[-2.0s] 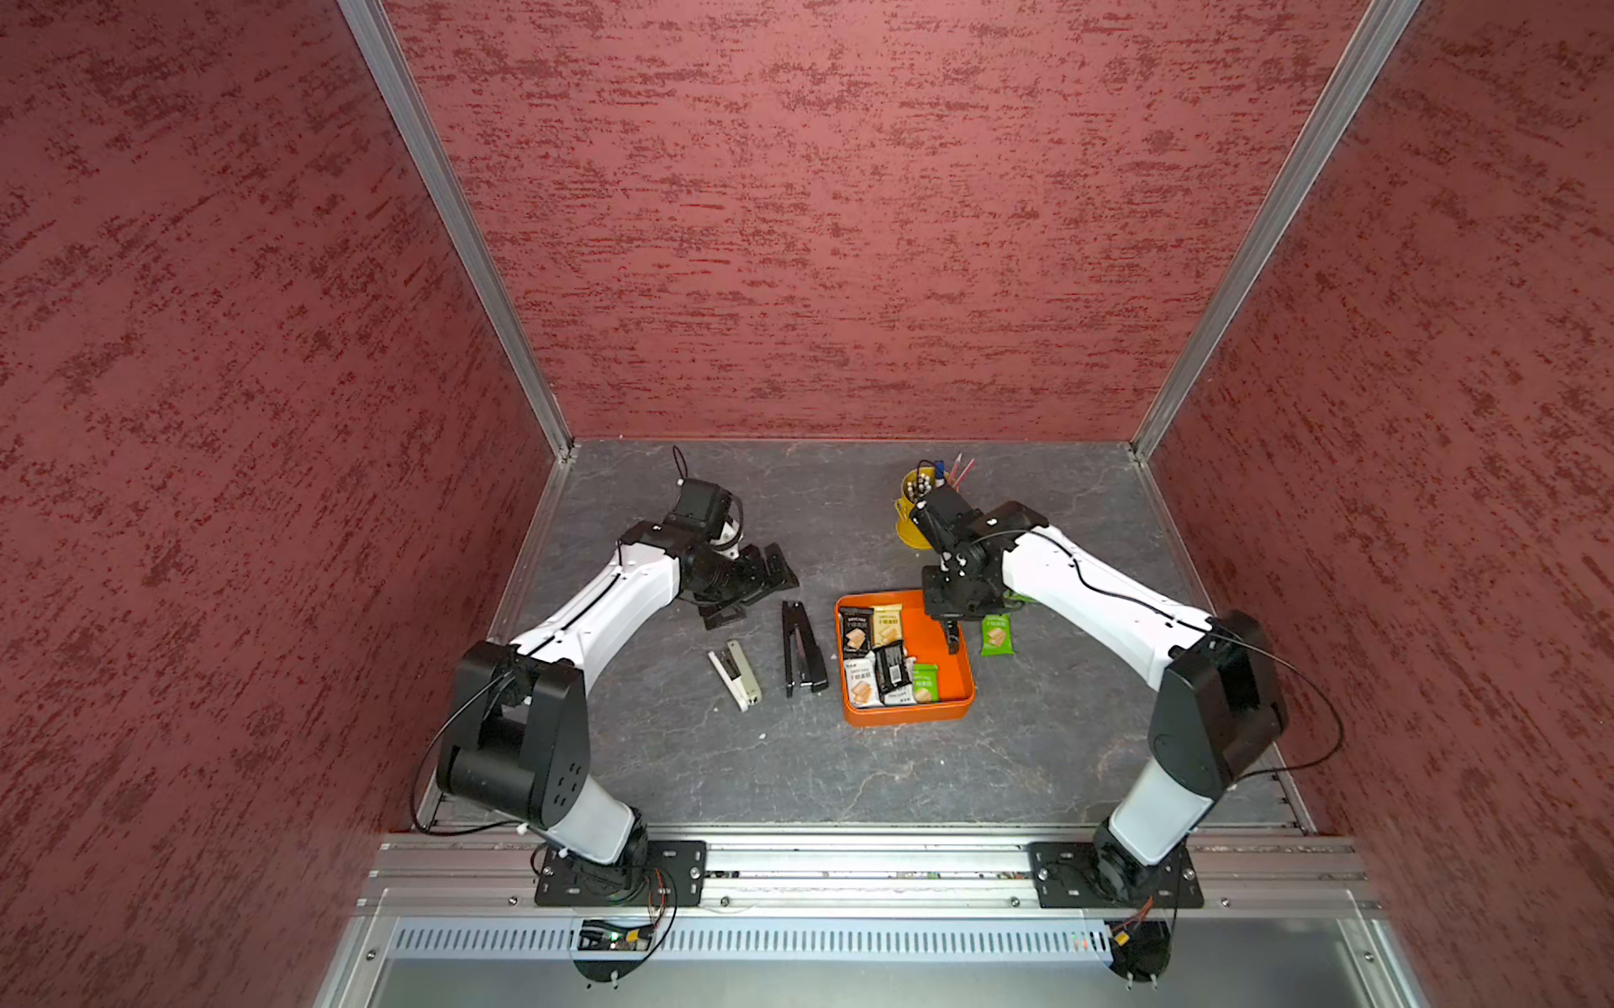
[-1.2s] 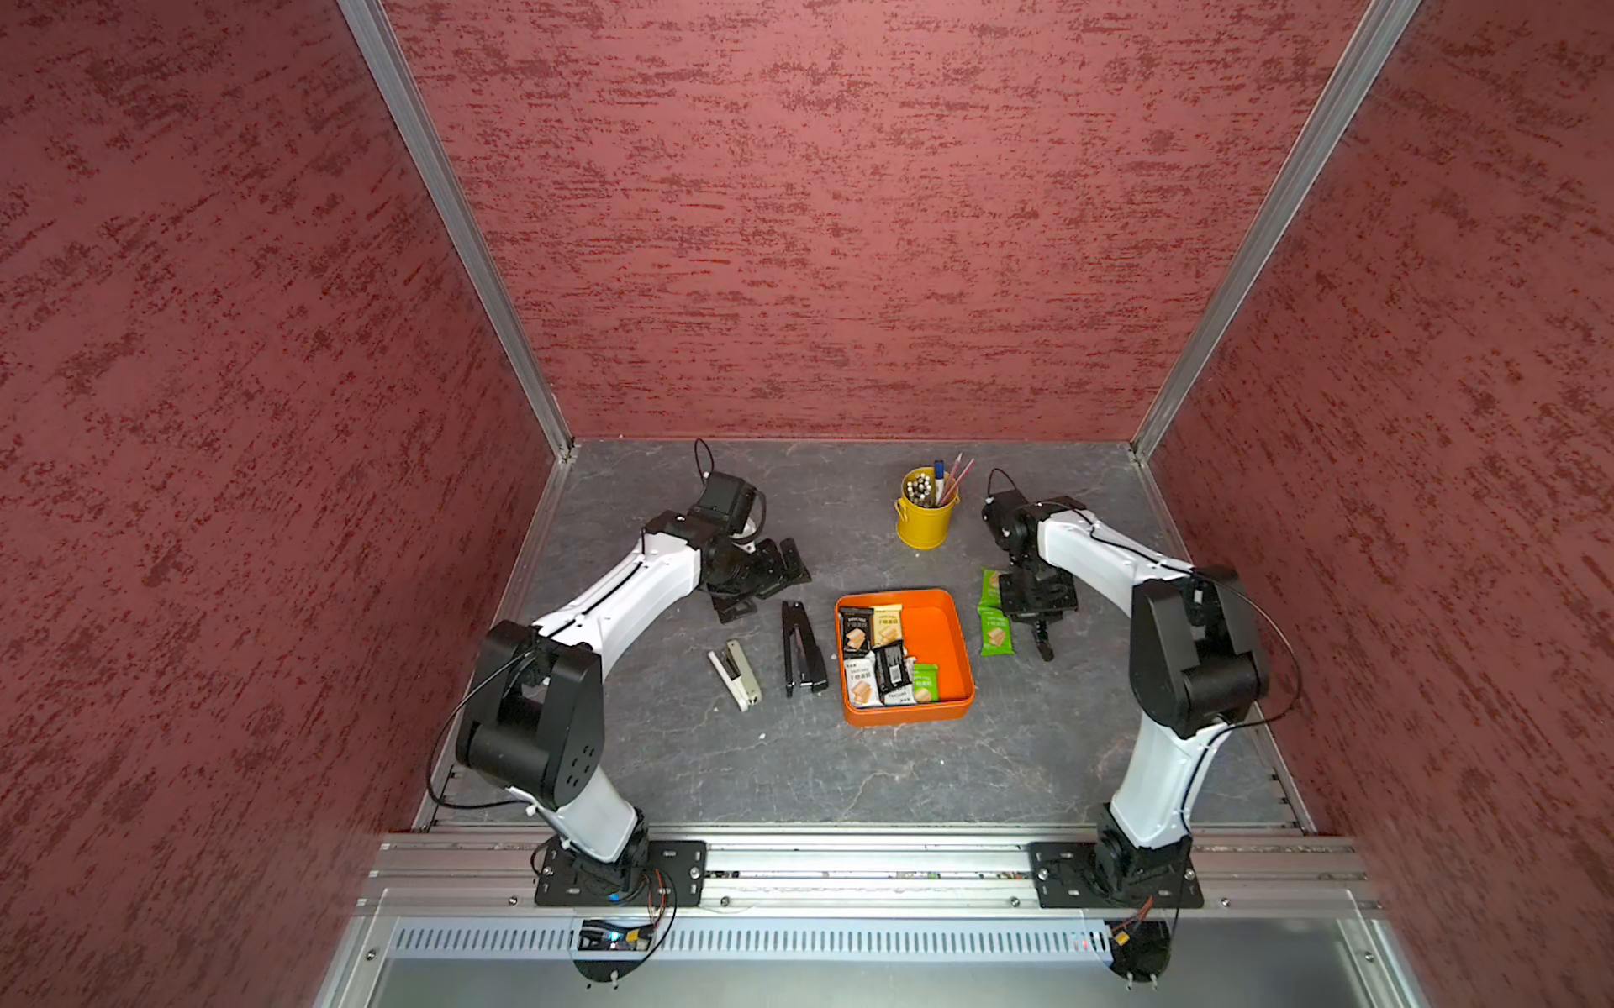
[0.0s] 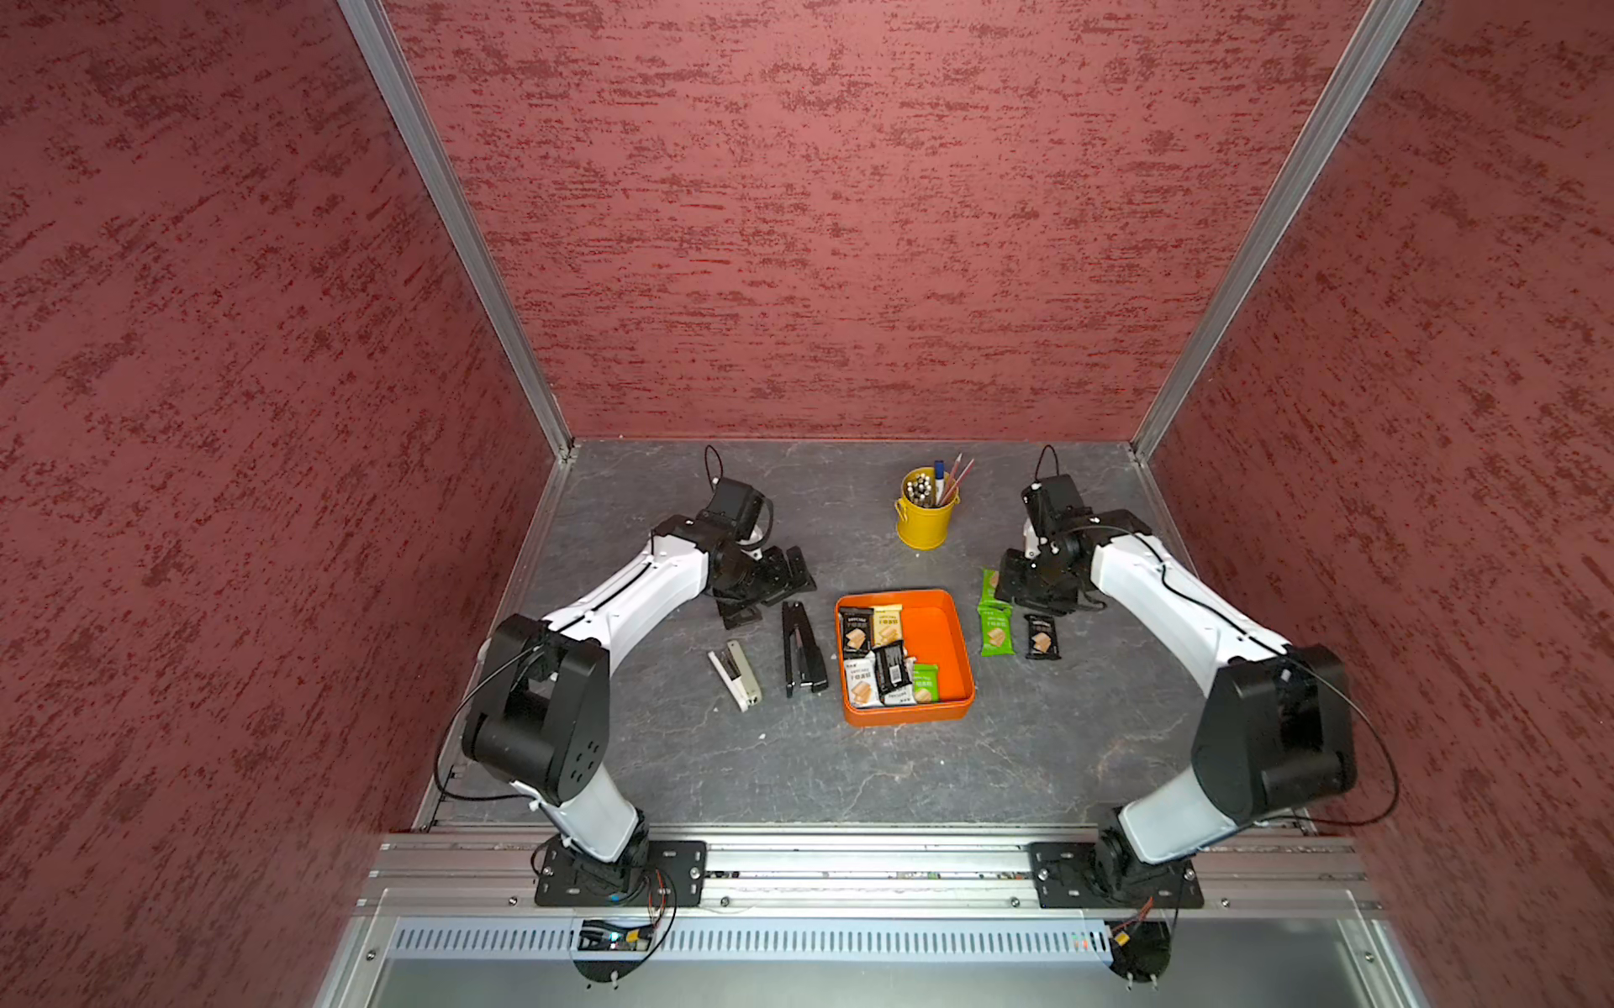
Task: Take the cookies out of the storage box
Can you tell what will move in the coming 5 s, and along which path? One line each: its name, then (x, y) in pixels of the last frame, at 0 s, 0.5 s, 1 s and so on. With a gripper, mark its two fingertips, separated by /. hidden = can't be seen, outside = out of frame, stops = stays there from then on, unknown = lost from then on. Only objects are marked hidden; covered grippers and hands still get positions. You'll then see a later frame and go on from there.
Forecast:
black cookie packet with white label: (890, 665) (890, 665) (890, 665) (890, 665) (890, 665) (888, 666) (890, 670) (890, 673) (891, 670) (903, 658) (959, 618)
robot's left gripper: (762, 615)/(814, 587) (753, 627)/(802, 595) (743, 634)/(792, 602) (739, 636)/(788, 604) (737, 635)/(786, 602) (738, 635)/(786, 602) (738, 635)/(786, 602) (738, 634)/(786, 601) (737, 637)/(786, 604) (738, 633)/(789, 604) (766, 606)/(822, 585)
robot's right gripper: (998, 594)/(1028, 603) (939, 613)/(973, 626) (891, 643)/(922, 651) (884, 653)/(908, 661) (879, 657)/(902, 665) (876, 658)/(905, 668) (882, 665)/(901, 674) (883, 666)/(899, 674) (889, 663)/(899, 668) (901, 648)/(911, 652) (954, 603)/(964, 606)

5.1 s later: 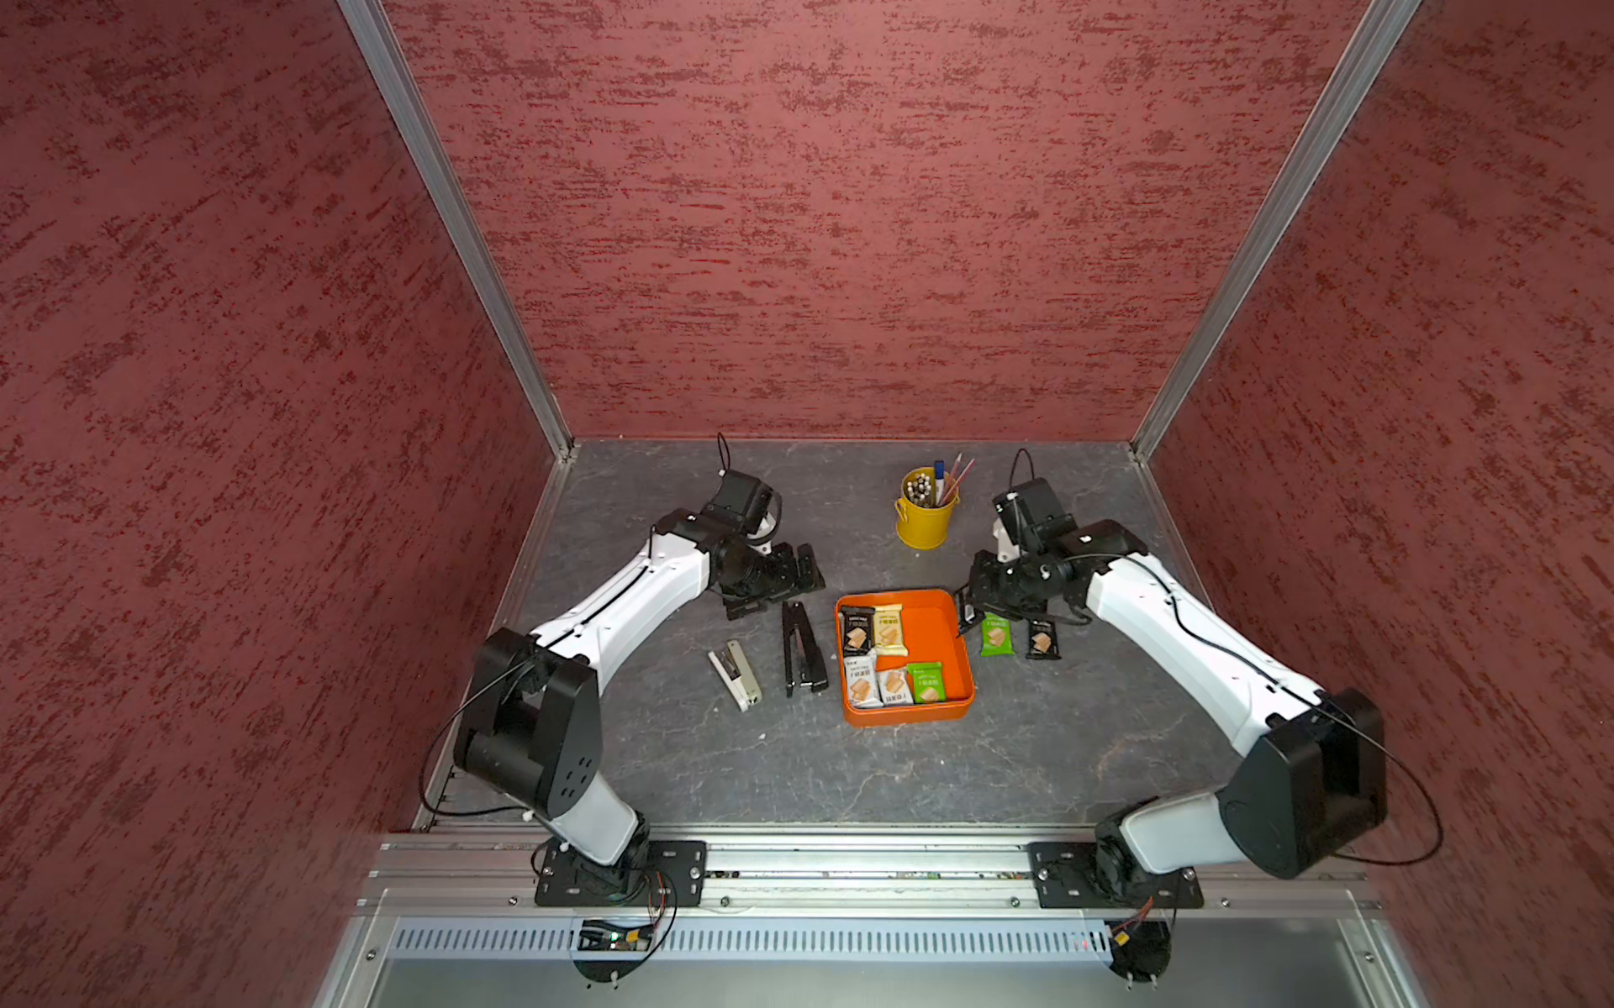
black cookie packet with white label: (968, 612) (1043, 592) (1084, 578) (1100, 590) (1102, 592) (1102, 592) hidden (1102, 592) (1102, 592) hidden hidden
robot's left gripper: (768, 606)/(824, 586) (774, 600)/(829, 580) (772, 600)/(826, 577) (774, 594)/(827, 571) (772, 593)/(826, 570) (765, 593)/(818, 570) (747, 608)/(800, 584) (729, 619)/(782, 593) stops
robot's right gripper: (970, 598)/(980, 602) (1056, 588)/(1067, 593) (1084, 564)/(1096, 568) (1101, 578)/(1114, 580) (1084, 578)/(1098, 582) (1023, 578)/(1043, 589) (926, 608)/(952, 619) (879, 616)/(913, 623) stops

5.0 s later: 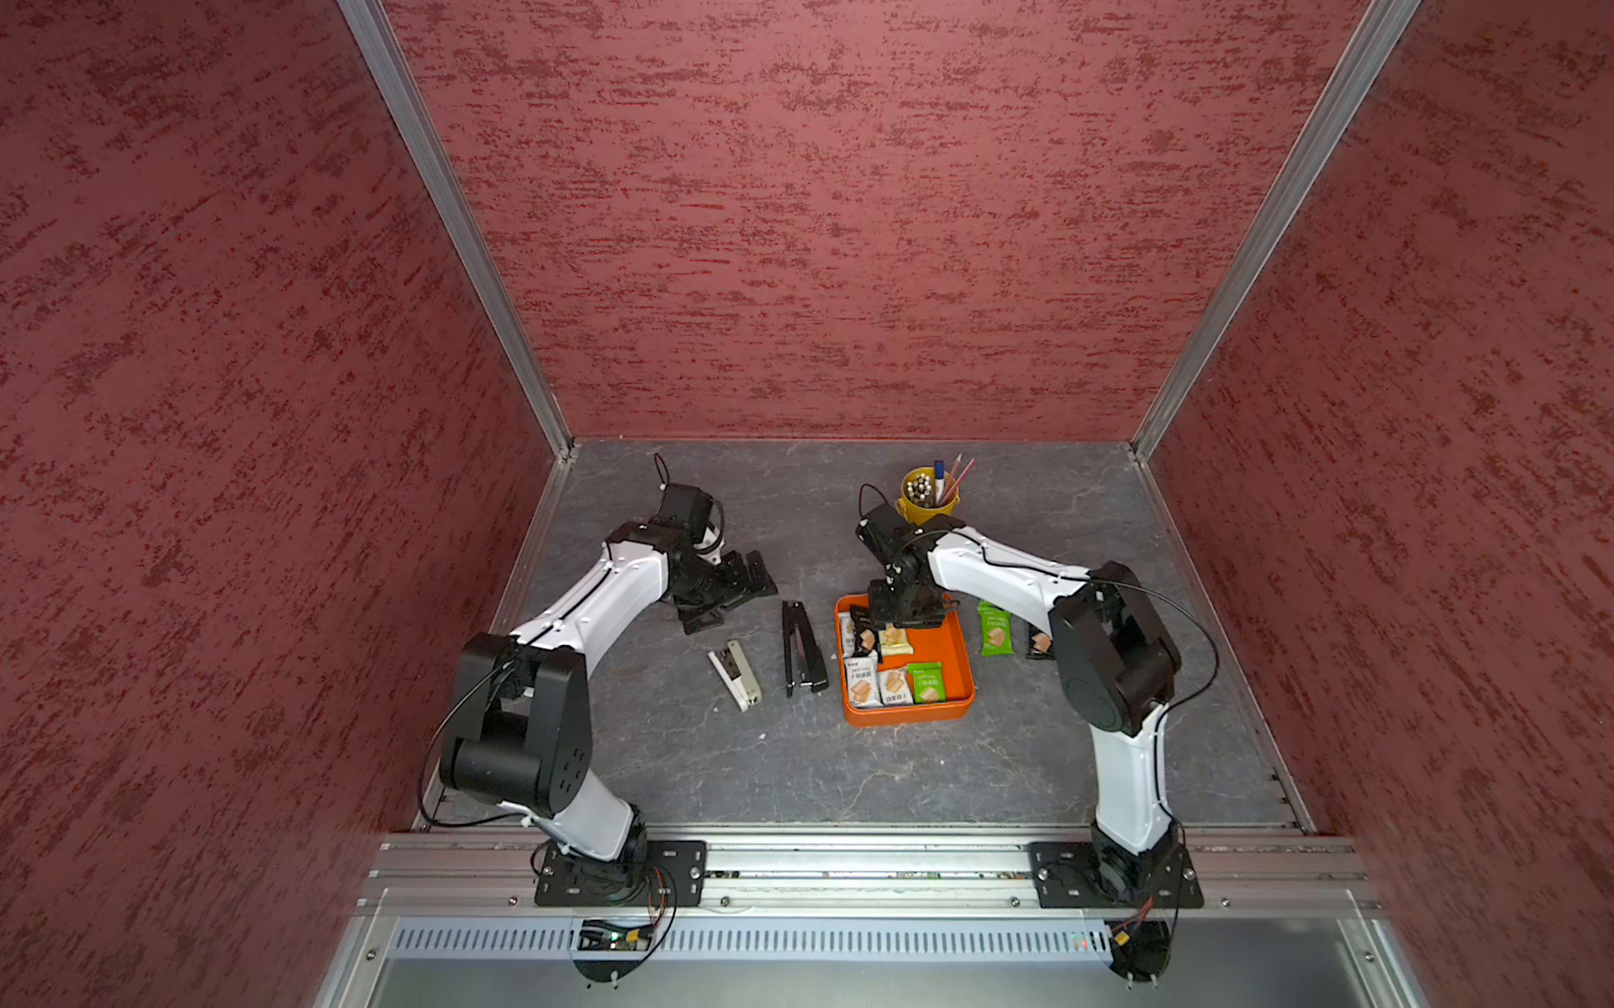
pale yellow cookie packet: (893, 630) (893, 633) (896, 634) (903, 638) (906, 634) (934, 625) (1007, 645) (1068, 653) (1088, 654) stops
robot's left gripper: (724, 619)/(776, 591) (725, 618)/(776, 590) (725, 618)/(776, 589) (724, 617)/(776, 589) (725, 618)/(776, 589) (743, 623)/(797, 601) (773, 603)/(829, 586) (780, 601)/(836, 584) (780, 594)/(835, 576) (780, 594)/(836, 577) (810, 610)/(870, 603)
robot's right gripper: (880, 625)/(914, 624) (879, 626)/(915, 625) (879, 632)/(914, 631) (886, 633)/(922, 630) (893, 632)/(917, 631) (917, 608)/(942, 607) (993, 630)/(1019, 630) (1063, 640)/(1090, 647) (1079, 647)/(1104, 656) (1073, 637)/(1115, 653) (1055, 567)/(1121, 593)

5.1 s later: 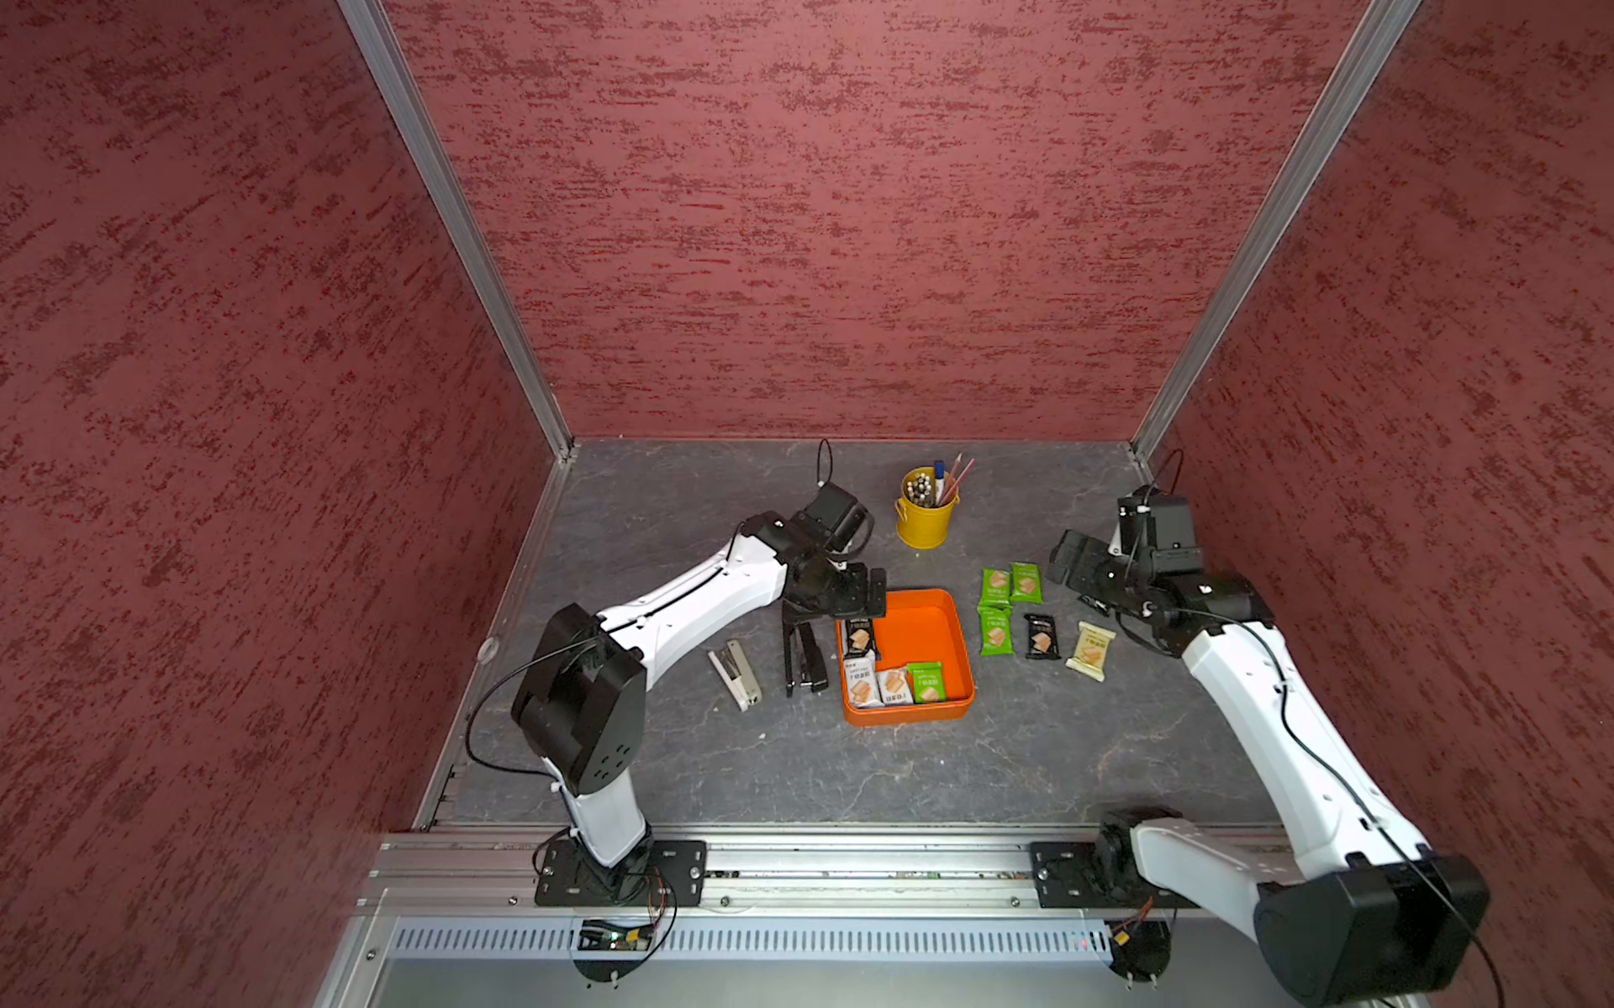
black cookie packet: (857, 633) (857, 633) (857, 633) (858, 633) (860, 635) (862, 637) (871, 642) (876, 638) (880, 633) (826, 590) (769, 558)
robot's left gripper: (823, 614)/(884, 610) (872, 661)/(933, 659) (862, 633)/(904, 631) (847, 628)/(886, 626) (847, 633)/(886, 632) (853, 635)/(886, 635) (852, 642)/(883, 643) (860, 646)/(885, 646) (871, 624)/(898, 622) (807, 572)/(832, 568) (752, 559)/(774, 554)
robot's right gripper: (1053, 555)/(1117, 582) (1039, 536)/(1085, 574) (1038, 546)/(1080, 577) (1033, 551)/(1074, 580) (1030, 555)/(1072, 583) (1030, 562)/(1073, 590) (1032, 566)/(1076, 593) (1035, 570)/(1080, 596) (1024, 581)/(1066, 607) (1005, 575)/(1039, 603) (997, 551)/(1028, 582)

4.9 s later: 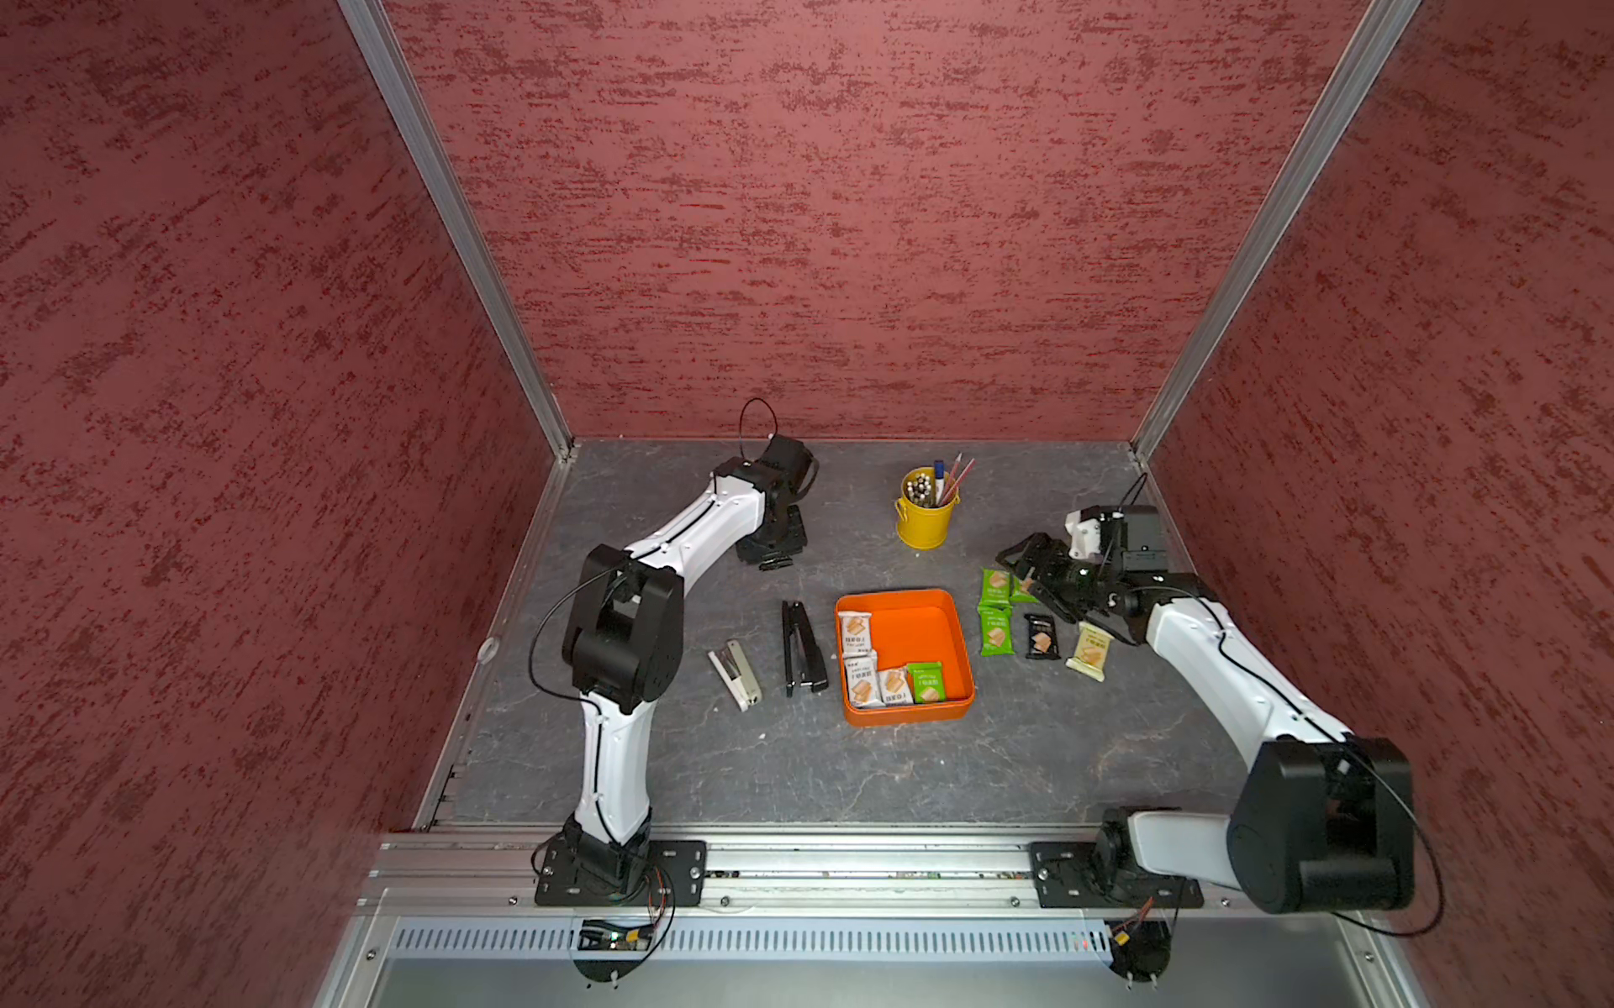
robot's left gripper: (763, 555)/(786, 550) (747, 560)/(769, 555) (738, 569)/(786, 557) (810, 573)/(865, 566) (861, 618)/(915, 617) (855, 634)/(901, 632) (848, 635)/(894, 632) (870, 638)/(916, 634) (849, 636)/(894, 632) (842, 637)/(882, 633) (852, 639)/(880, 637)

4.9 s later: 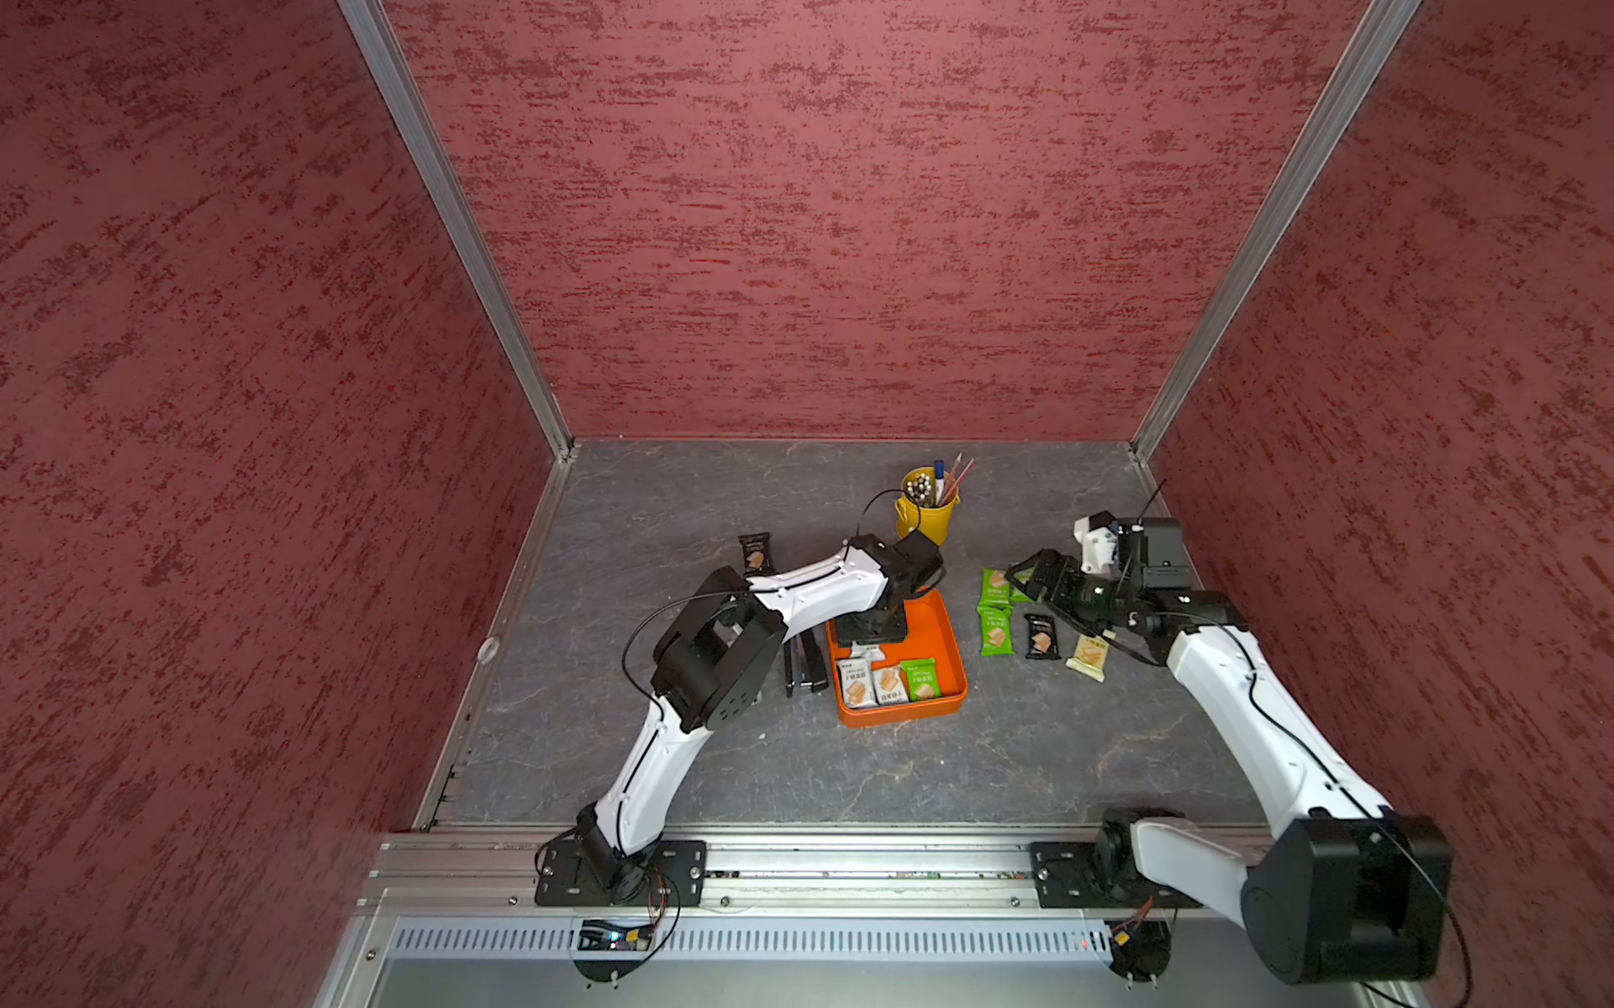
white cookie packet: (865, 645) (868, 645) (843, 618) (819, 590) (802, 552) stops
robot's left gripper: (849, 640)/(880, 637) (855, 637)/(881, 635) (868, 612)/(895, 609) (815, 587)/(842, 581) (790, 546)/(814, 540) (786, 542)/(809, 535) (782, 542)/(816, 532) (773, 555)/(807, 543) (762, 590)/(796, 573) stops
robot's right gripper: (1008, 574)/(1044, 599) (1013, 575)/(1049, 601) (1010, 582)/(1044, 608) (993, 595)/(1021, 623) (960, 578)/(989, 605) (922, 565)/(953, 589) (900, 588)/(937, 602) (893, 645)/(932, 650) (909, 677)/(947, 677) stops

